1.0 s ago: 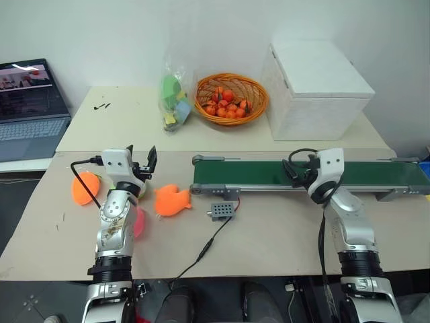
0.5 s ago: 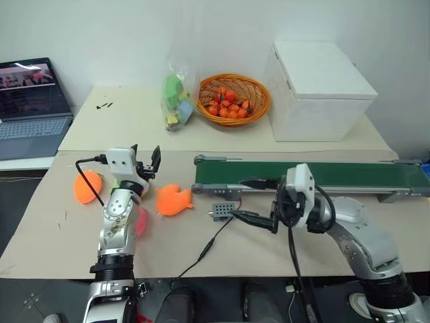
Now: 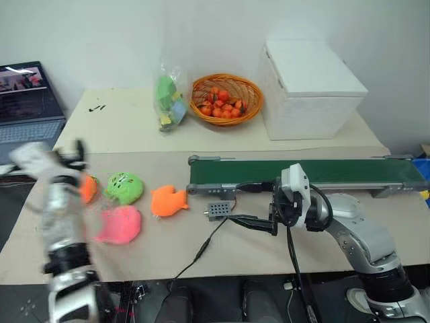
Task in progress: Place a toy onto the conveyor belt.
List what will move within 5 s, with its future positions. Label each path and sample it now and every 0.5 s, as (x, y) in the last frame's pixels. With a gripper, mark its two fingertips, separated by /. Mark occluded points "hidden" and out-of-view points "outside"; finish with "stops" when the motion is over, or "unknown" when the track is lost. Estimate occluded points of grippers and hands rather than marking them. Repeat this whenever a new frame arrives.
orange carrot plush toy: (83, 190) (91, 184) (83, 189) (81, 189) (77, 190) (80, 189) (95, 184) (96, 173) (100, 135) (200, 133) (222, 161)
left gripper: (56, 148)/(79, 140) (71, 170)/(69, 175) (86, 180)/(84, 186) (83, 183)/(80, 189) (75, 187)/(73, 193) (80, 185)/(78, 192) (100, 180)/(98, 186) (103, 174)/(101, 179) (105, 139)/(103, 144) (198, 127)/(195, 133) (221, 155)/(218, 159)
right gripper: (227, 217)/(235, 187) (227, 215)/(234, 186) (230, 214)/(239, 186) (231, 212)/(241, 184) (231, 209)/(241, 181) (231, 206)/(242, 179) (237, 200)/(248, 173) (238, 199)/(250, 172) (237, 200)/(250, 175) (236, 199)/(249, 174) (246, 196)/(259, 170)

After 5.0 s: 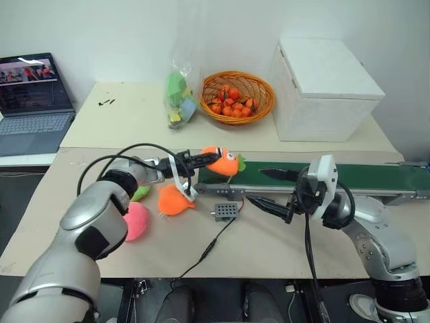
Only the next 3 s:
orange carrot plush toy: (222, 161) (213, 169) (215, 169) (245, 170) (276, 170) (306, 168) (339, 169)
left gripper: (221, 155)/(218, 159) (212, 165)/(209, 170) (214, 155)/(206, 164) (202, 148)/(193, 161) (181, 139)/(191, 164) (184, 153)/(196, 174) (188, 155)/(198, 176)
right gripper: (246, 196)/(259, 170) (247, 189)/(261, 162) (249, 186)/(263, 157) (254, 178)/(269, 154) (269, 179)/(282, 157) (271, 184)/(282, 164) (269, 183)/(281, 163)

